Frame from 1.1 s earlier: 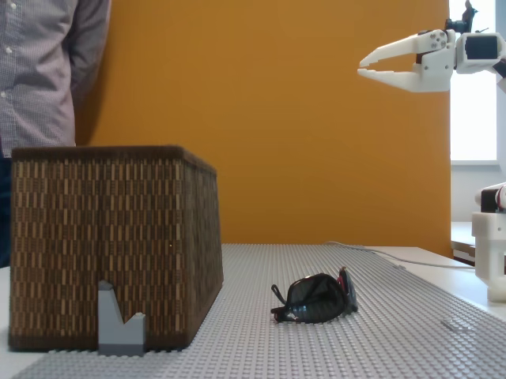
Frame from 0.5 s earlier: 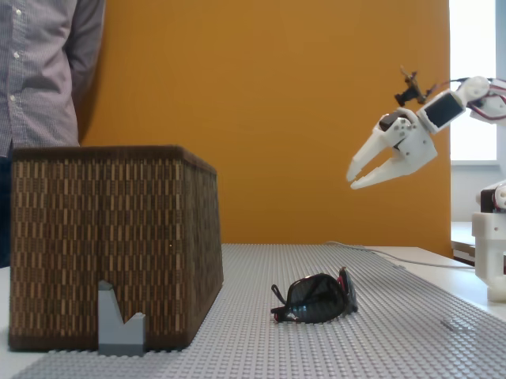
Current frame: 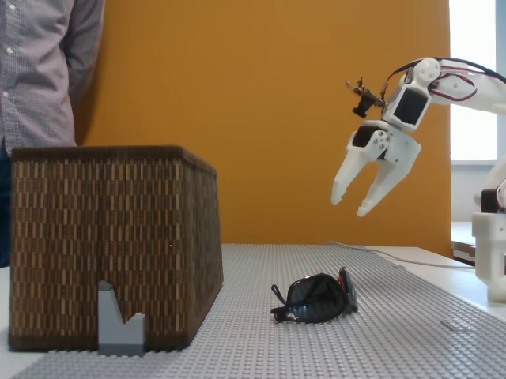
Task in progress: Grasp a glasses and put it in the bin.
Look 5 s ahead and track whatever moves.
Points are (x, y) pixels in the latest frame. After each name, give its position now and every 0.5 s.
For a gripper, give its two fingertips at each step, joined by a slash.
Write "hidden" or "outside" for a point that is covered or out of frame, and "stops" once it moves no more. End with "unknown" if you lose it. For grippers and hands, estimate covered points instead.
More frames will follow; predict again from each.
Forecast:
black sunglasses: (316, 298) (316, 298) (316, 298) (318, 298) (326, 263) (281, 143) (244, 97) (208, 118) (184, 131) hidden hidden
gripper: (357, 218)/(335, 207) (365, 253)/(336, 243) (361, 270)/(331, 262) (360, 289)/(329, 283) (343, 262)/(343, 262) (323, 137)/(323, 137) (290, 109)/(290, 109) (253, 136)/(253, 136) (232, 154)/(232, 154) (224, 161)/(216, 152) (229, 145)/(214, 127)

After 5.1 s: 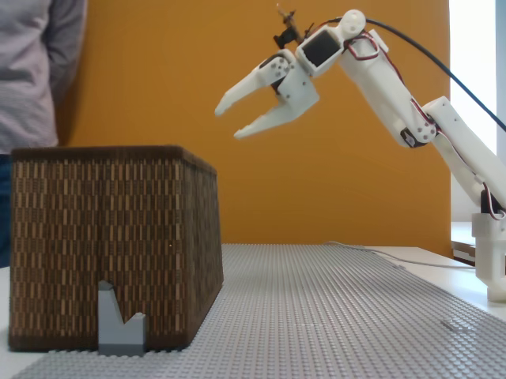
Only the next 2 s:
gripper: (233, 137)/(219, 118) (291, 47)/(284, 24) (365, 4)/outside (362, 76)/(358, 55) (377, 120)/(373, 99)

